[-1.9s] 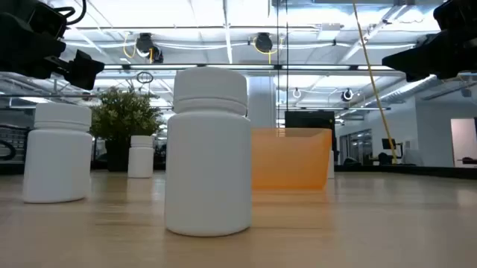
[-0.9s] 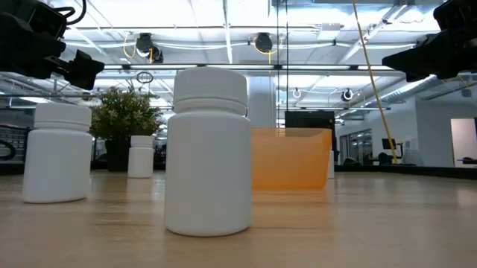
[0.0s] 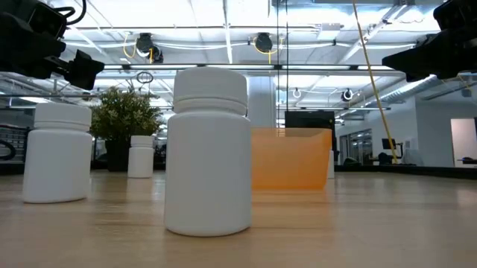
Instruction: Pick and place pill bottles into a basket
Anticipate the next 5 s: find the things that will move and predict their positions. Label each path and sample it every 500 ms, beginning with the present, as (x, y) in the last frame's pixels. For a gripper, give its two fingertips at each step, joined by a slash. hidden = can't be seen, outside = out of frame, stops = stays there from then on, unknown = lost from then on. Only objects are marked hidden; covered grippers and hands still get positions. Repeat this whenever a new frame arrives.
robot's right gripper: (383, 63)/(383, 63) (379, 44)/(379, 44) (384, 14)/(384, 14) (377, 12)/(377, 12) (346, 36)/(346, 36) (310, 73)/(311, 73) (304, 103)/(315, 112) (304, 115)/(319, 121) (311, 133)/(328, 135) (311, 146)/(328, 146) (318, 146)/(329, 146)

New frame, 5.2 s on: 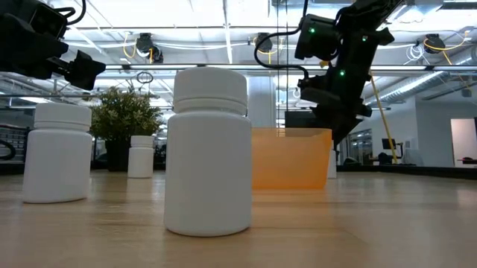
white pill bottle: (323, 156) (310, 141) (294, 126) (282, 114) hidden hidden hidden hidden hidden hidden hidden
robot's right gripper: (319, 146)/(328, 147) (305, 116)/(312, 119) (288, 81)/(292, 88) (282, 104)/(286, 108) (282, 135)/(287, 137) (281, 136)/(287, 139) (274, 119)/(280, 125) (249, 27)/(244, 56) outside/(217, 19) (221, 47)/(220, 89) (205, 58)/(208, 100)

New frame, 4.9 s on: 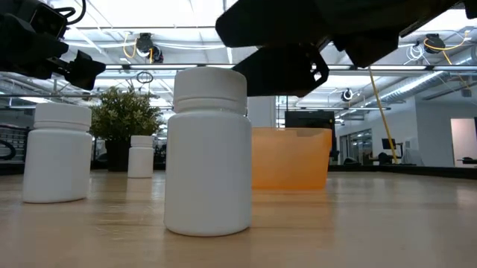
white pill bottle: (208, 152) (208, 152) (209, 151) (200, 100) (249, 57) (279, 95) (290, 130) hidden hidden hidden hidden
robot's right gripper: (206, 42)/(209, 88) (184, 88)/(192, 123) (181, 81)/(185, 109) (179, 46)/(184, 67) (242, 17)/(248, 25) (271, 78)/(277, 83) (279, 99)/(285, 104) (271, 130)/(277, 133) (269, 132)/(277, 136) (280, 65)/(283, 72) (342, 78)/(342, 78)

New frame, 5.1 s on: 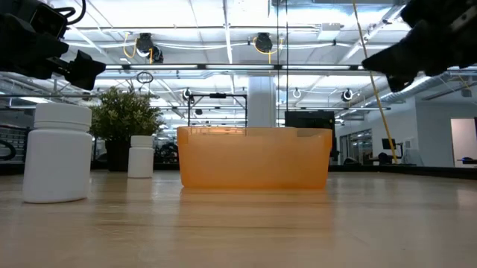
robot's left gripper: (103, 67)/(66, 50) (103, 67)/(66, 50) (104, 68)/(68, 50) (104, 68)/(68, 51) (105, 66)/(69, 45) (106, 17)/outside (101, 3)/outside (95, 18)/(78, 4) (98, 30)/(97, 29) (120, 89)/(117, 86) (139, 117)/(134, 105)
robot's right gripper: (359, 64)/(359, 64) (393, 28)/(393, 28) (381, 72)/(381, 72) (381, 75)/(381, 75) (380, 60)/(380, 60) (380, 58)/(380, 58) stops

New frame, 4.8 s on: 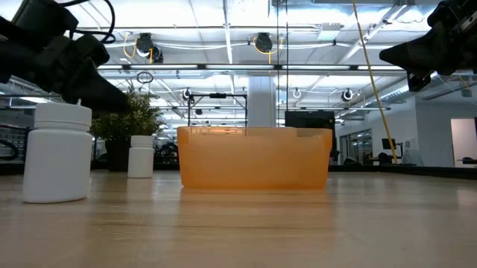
white pill bottle: (141, 157) (141, 157) (141, 157) (141, 157) (142, 157) (149, 127) (112, 64) (80, 19) hidden hidden (171, 38)
robot's left gripper: (135, 108)/(129, 99) (138, 132)/(136, 125) (146, 143)/(146, 138) (149, 152)/(150, 150) (150, 150)/(151, 148) (161, 127)/(156, 119) (143, 56)/(121, 37) outside outside outside (165, 29)/(149, 13)

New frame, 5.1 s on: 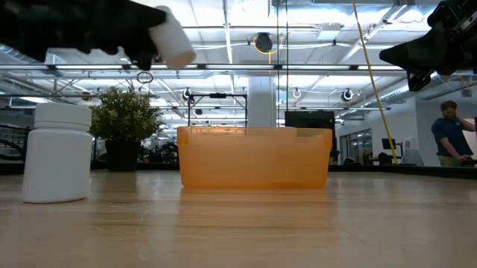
white pill bottle: (171, 38) (199, 60) (238, 118) hidden hidden hidden hidden hidden hidden hidden hidden
orange plastic basket: (255, 158) (255, 158) (255, 158) (255, 154) (258, 148) (255, 139) (251, 138) (247, 138) (242, 140) (234, 142) (224, 150)
robot's left gripper: (182, 34)/(170, 19) (205, 56)/(201, 46) (242, 105)/(241, 97) (253, 133)/(256, 127) (249, 148)/(253, 144) (251, 148)/(253, 143) (252, 147)/(252, 144) (251, 147)/(250, 147) (249, 146)/(247, 148) (248, 143)/(244, 146) (245, 140)/(238, 147)

